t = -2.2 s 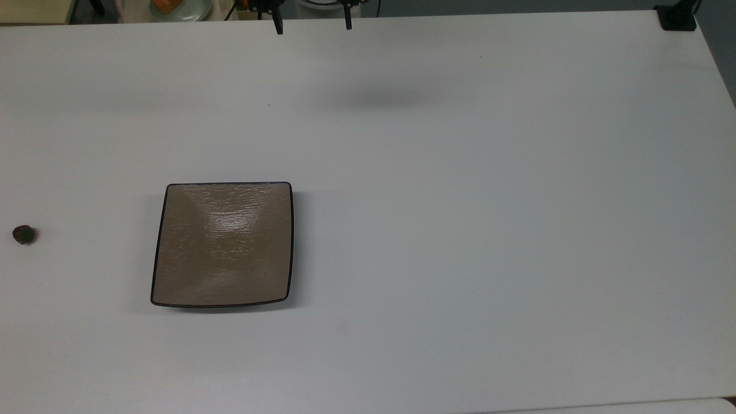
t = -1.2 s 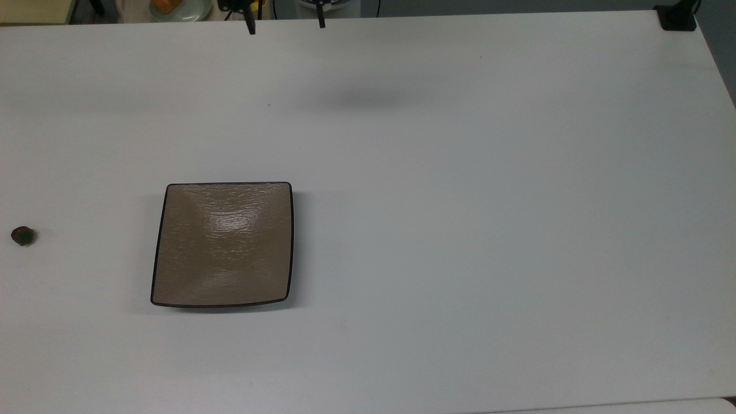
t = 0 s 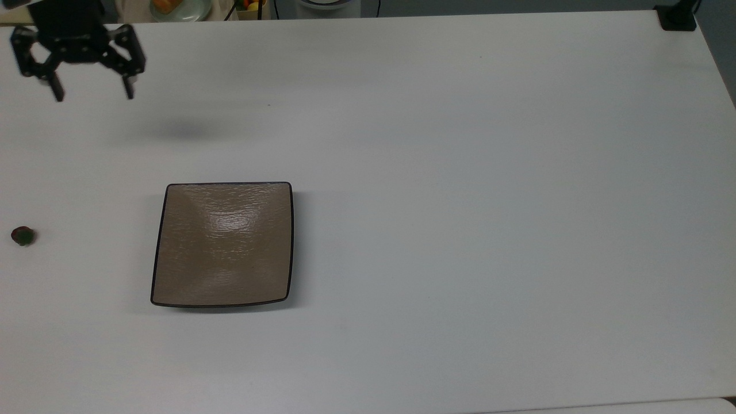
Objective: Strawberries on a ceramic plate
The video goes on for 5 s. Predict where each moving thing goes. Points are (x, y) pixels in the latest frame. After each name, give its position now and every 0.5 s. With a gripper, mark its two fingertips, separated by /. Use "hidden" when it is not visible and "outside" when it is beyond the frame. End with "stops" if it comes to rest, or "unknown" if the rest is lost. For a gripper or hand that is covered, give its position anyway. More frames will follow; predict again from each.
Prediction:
red strawberry with green top: (23, 236) (23, 236) (23, 236) (23, 236) (23, 236) (23, 236) (23, 236) (19, 236) (2, 233) hidden (73, 195)
gripper: (68, 98)/(133, 97) (5, 119)/(70, 127) outside/(41, 174) outside/(34, 209) outside/(37, 230) outside/(37, 240) (7, 235)/(36, 245) (12, 238)/(29, 244) outside/(0, 237) outside/(8, 217) (65, 189)/(85, 191)

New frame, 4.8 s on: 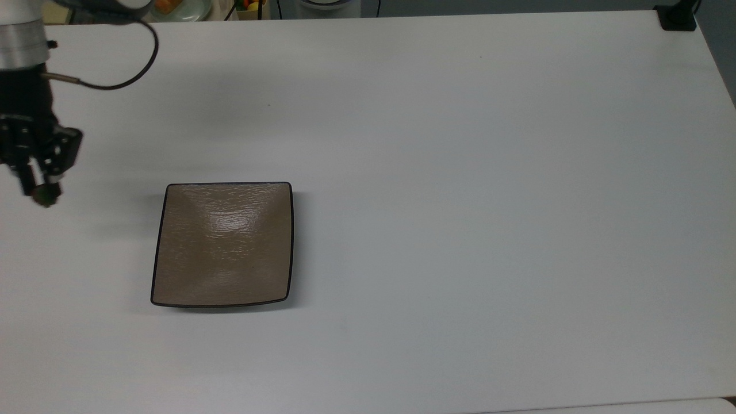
red strawberry with green top: (44, 195) (131, 194) (185, 205) (218, 227) (223, 245) stops
gripper: (32, 193)/(53, 197) (121, 194)/(140, 195) (179, 207)/(197, 208) (209, 228)/(226, 230) (212, 252)/(229, 254) (202, 249)/(252, 253) (195, 188)/(250, 189) (200, 86)/(260, 85) (243, 26)/(306, 28) (271, 14)/(335, 13) (273, 40)/(336, 35)

